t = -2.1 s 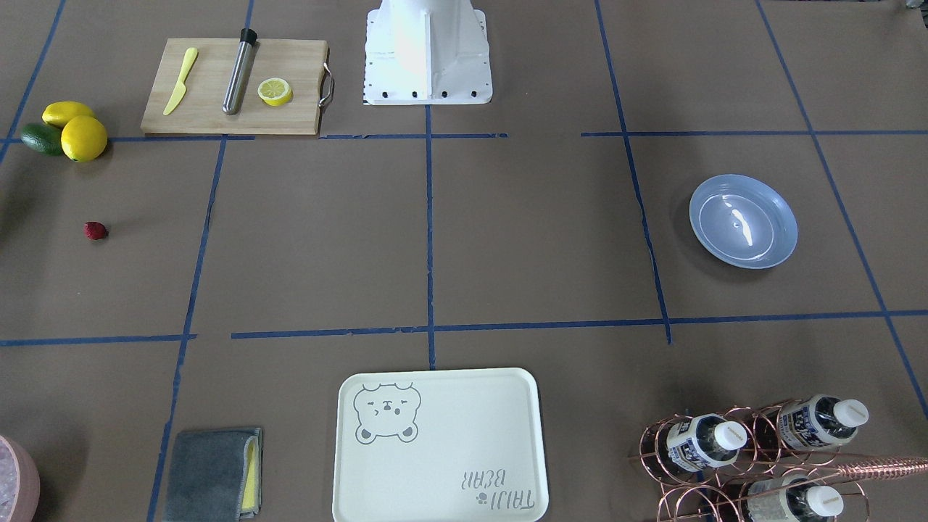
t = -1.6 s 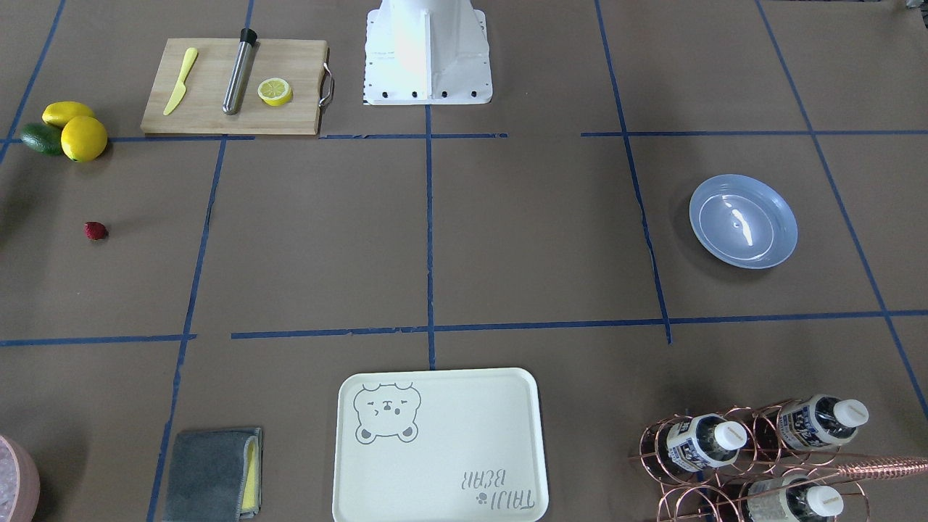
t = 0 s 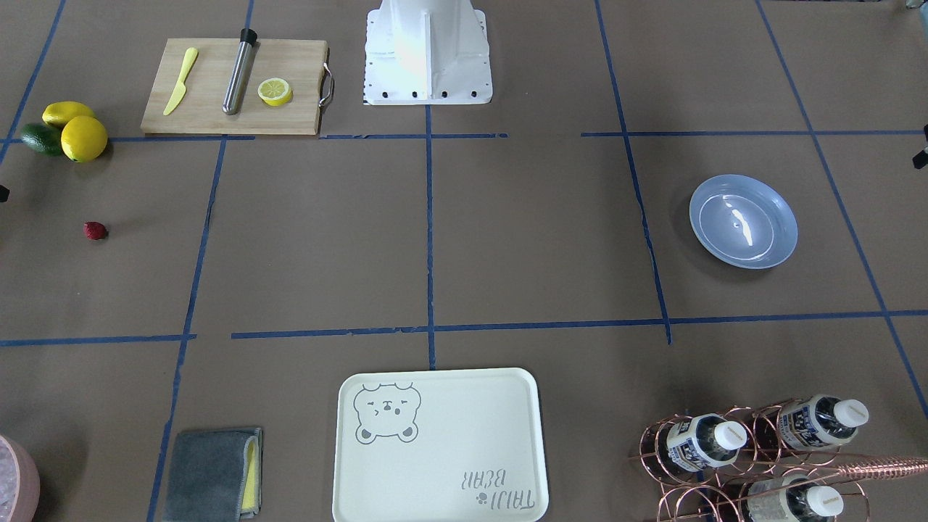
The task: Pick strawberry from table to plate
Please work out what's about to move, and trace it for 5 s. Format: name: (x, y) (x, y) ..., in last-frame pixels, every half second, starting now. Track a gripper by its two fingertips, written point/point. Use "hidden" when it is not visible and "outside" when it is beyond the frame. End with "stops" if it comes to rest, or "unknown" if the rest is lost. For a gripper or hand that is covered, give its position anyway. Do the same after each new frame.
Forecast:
blue plate: (742, 220) (742, 220) (742, 220) (742, 220) (742, 220) (707, 218) (646, 214) (541, 209) (503, 217) (466, 226) (431, 233)
robot's left gripper: outside/(919, 164) (861, 209)/(815, 190) (827, 218)/(785, 200) (815, 229)/(775, 212) (793, 239)/(761, 225) (762, 234)/(759, 233) (715, 226)/(714, 225) (579, 214)/(578, 213) (484, 207)/(483, 206) (483, 224)/(482, 224) (488, 224)/(477, 223)

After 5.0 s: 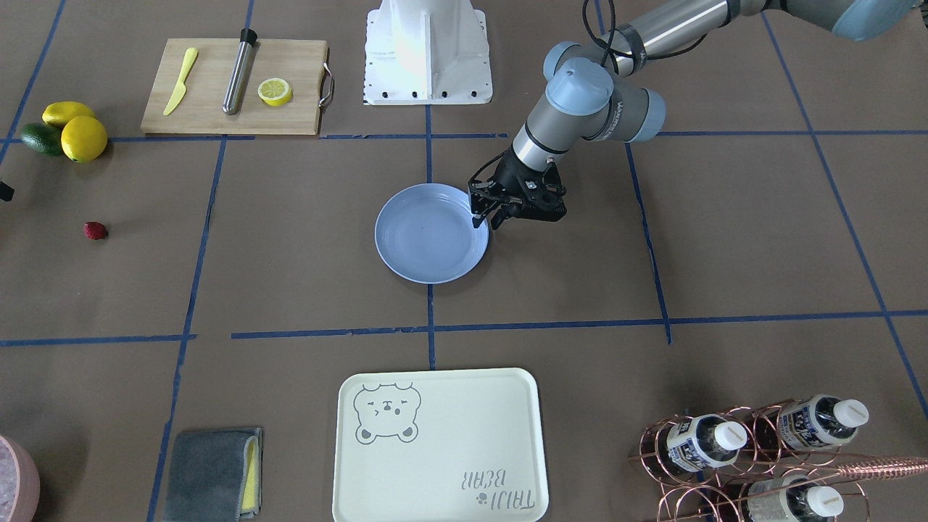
red strawberry: (96, 231) (96, 231) (96, 231) (96, 231) (96, 231) (96, 231) (108, 222) (167, 220) (279, 225) (391, 230) (431, 233)
robot's left gripper: (487, 225)/(480, 224) (497, 206)/(454, 196) (495, 197)/(449, 185) (494, 197)/(449, 185) (495, 197)/(450, 185) (497, 198)/(452, 186) (497, 198)/(452, 186) (498, 194)/(453, 182) (538, 207)/(492, 194) (674, 217)/(625, 200) (742, 213)/(690, 195)
robot's right gripper: (18, 196)/outside (54, 192)/(2, 208) (104, 213)/(51, 222) (114, 223)/(63, 230) (122, 226)/(75, 233) (124, 227)/(81, 234) (121, 229)/(103, 232) (174, 221)/(157, 224) (307, 217)/(291, 218) (427, 229)/(411, 226) (449, 240)/(433, 236)

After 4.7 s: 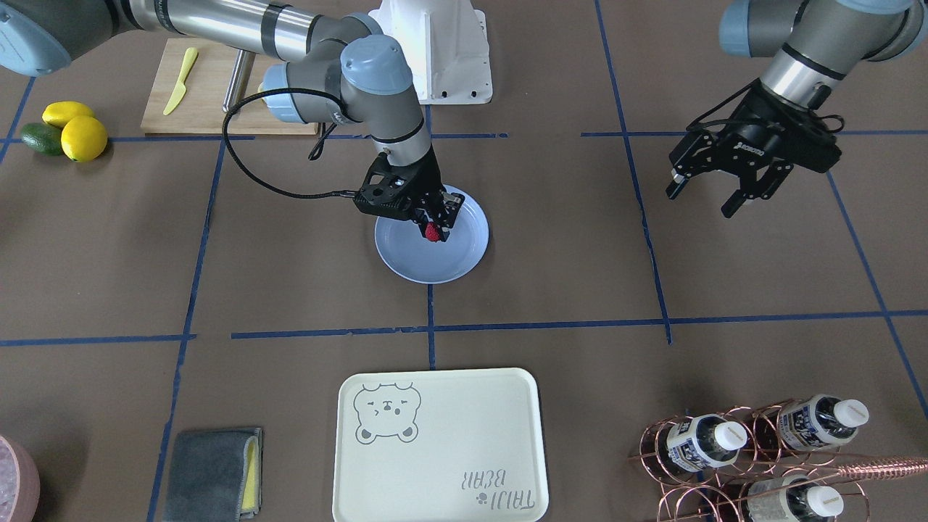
robot's left gripper: (721, 214)/(670, 197) (743, 213)/(691, 195) (744, 212)/(692, 195) (744, 213)/(692, 195) (744, 213)/(692, 195) (744, 213)/(692, 196) (744, 213)/(692, 195) (743, 211)/(691, 194) (752, 210)/(700, 193) (798, 208)/(742, 191) (917, 209)/(853, 189)
robot's right gripper: (446, 236)/(430, 233) (447, 241)/(432, 237) (443, 241)/(428, 237) (442, 240)/(427, 236) (440, 239)/(425, 235) (438, 239)/(423, 235) (440, 240)/(421, 234) (456, 235)/(413, 225) (432, 217)/(386, 209) (322, 207)/(271, 204) (171, 213)/(111, 215)

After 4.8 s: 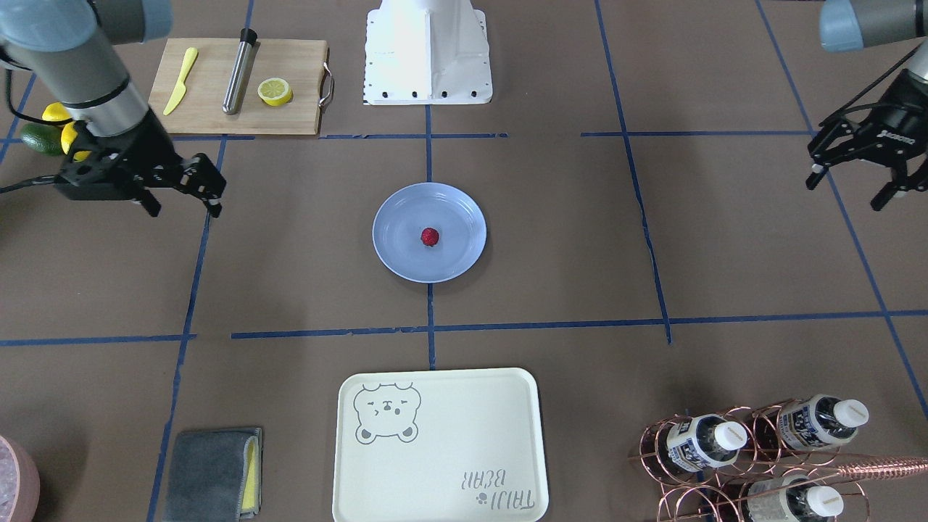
robot's left gripper: (872, 208)/(811, 188) outside/(912, 189) outside/(924, 178) outside outside outside outside/(927, 155) outside/(927, 148) outside outside outside
robot's right gripper: (227, 212)/(171, 212) (65, 202)/outside outside outside outside outside outside outside outside stops

